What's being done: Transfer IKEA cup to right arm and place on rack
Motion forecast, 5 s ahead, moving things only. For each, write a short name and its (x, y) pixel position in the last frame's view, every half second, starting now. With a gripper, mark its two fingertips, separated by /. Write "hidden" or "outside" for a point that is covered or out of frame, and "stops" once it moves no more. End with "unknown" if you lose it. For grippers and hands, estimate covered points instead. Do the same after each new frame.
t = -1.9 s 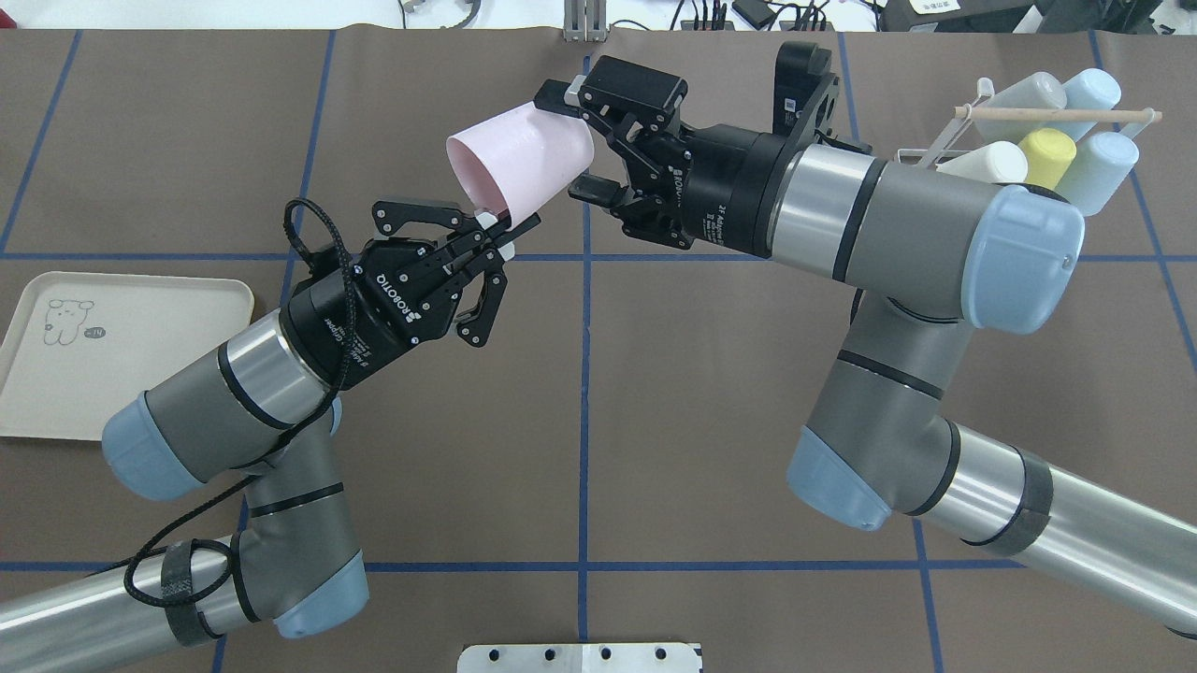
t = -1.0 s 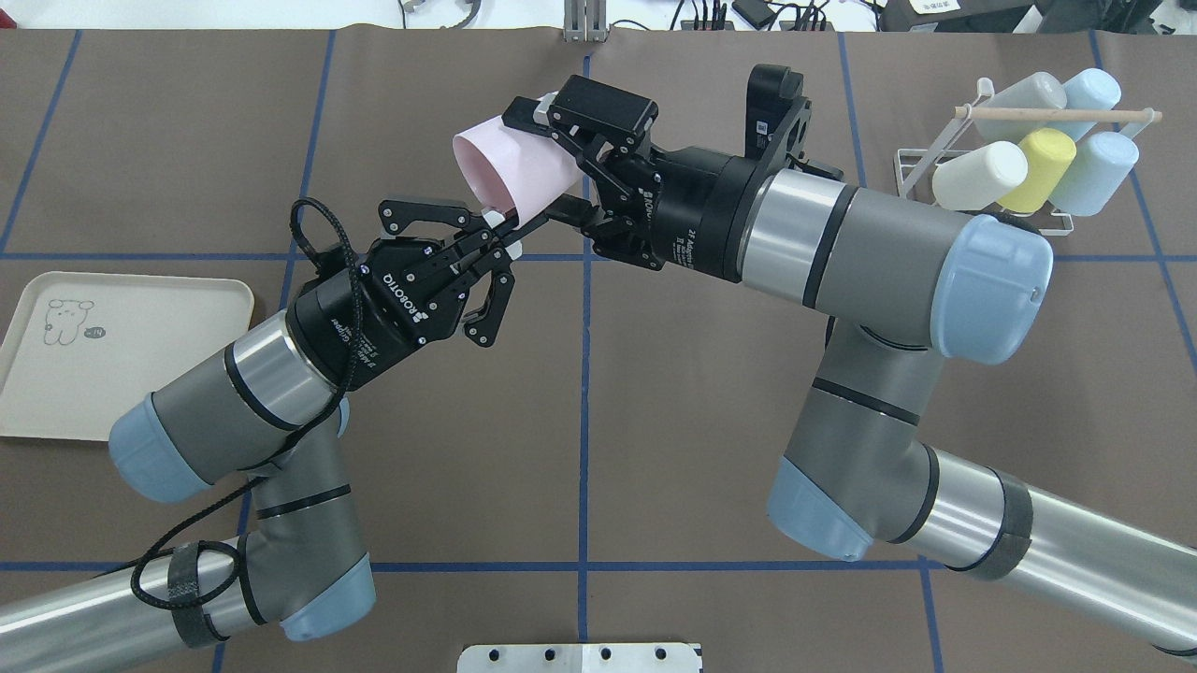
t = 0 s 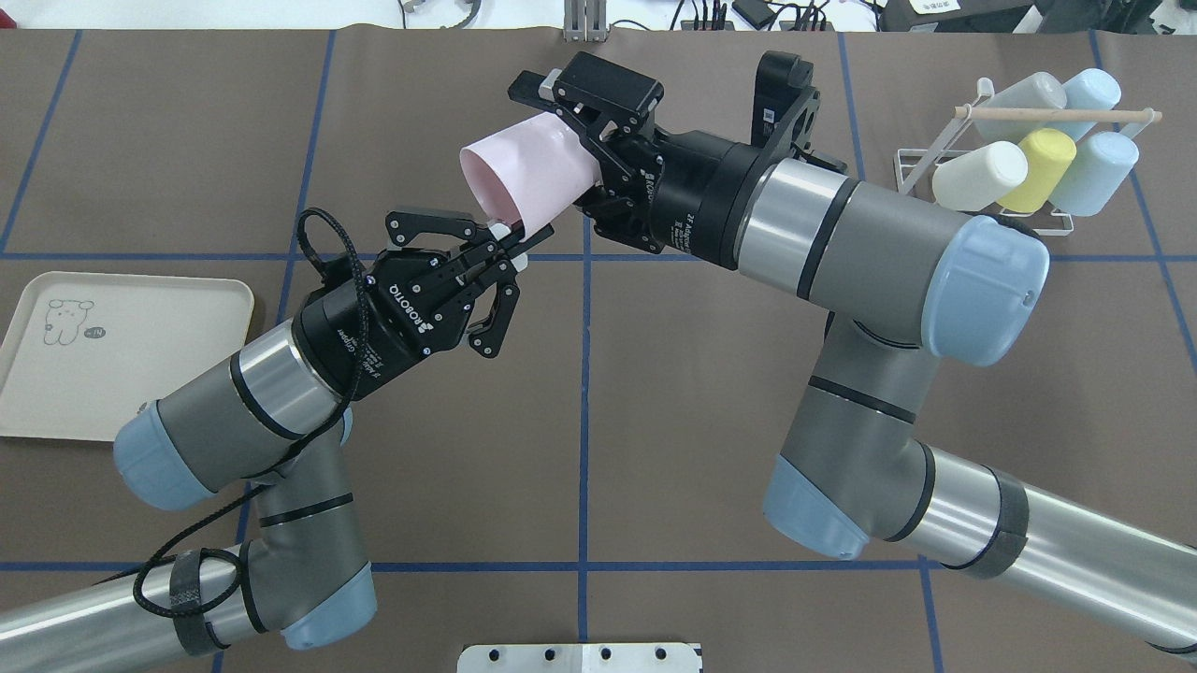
pink cup: (533, 170) (533, 171) (533, 173) (536, 168) (565, 113) (691, 49) (831, 16) (965, 11) (1021, 14) (1017, 32) (1012, 50)
robot's left gripper: (549, 221)/(548, 218) (551, 221)/(550, 218) (557, 215)/(555, 211) (569, 247)/(527, 181) (562, 266)/(500, 172) (524, 277)/(461, 184) (463, 299)/(408, 219) (403, 326)/(374, 263) (330, 319)/(325, 258) (286, 308)/(283, 245) (283, 308)/(280, 245)
robot's right gripper: (519, 90)/(548, 175) (521, 89)/(550, 173) (516, 98)/(542, 171) (515, 101)/(537, 164) (549, 45)/(567, 112) outside/(672, 16) outside/(855, 4) outside outside outside/(1082, 2) (999, 10)/(1057, 12)

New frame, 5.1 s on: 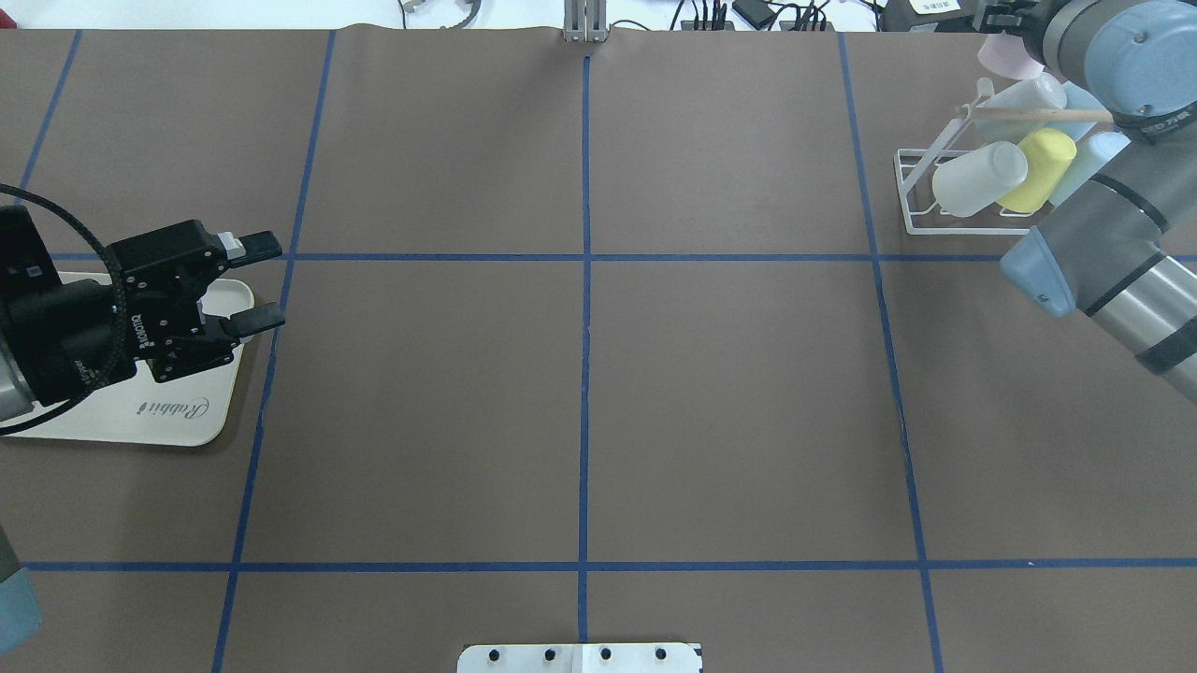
pink cup: (1012, 52) (1001, 55) (997, 71) (988, 81) (969, 97) (960, 103) stops
robot's left gripper: (283, 308)/(280, 245) (277, 312)/(274, 249) (276, 312)/(274, 250) (276, 312)/(274, 250) (277, 312)/(274, 250) (275, 313)/(273, 251) (199, 293)/(205, 241) (49, 276)/(83, 252) outside/(22, 292) outside outside
robot's right gripper: (995, 11)/(1053, 13) (979, 27)/(1035, 28) (980, 53)/(1035, 54) (967, 66)/(1022, 67) (960, 66)/(1020, 65) (956, 51)/(1031, 49) outside outside outside outside outside

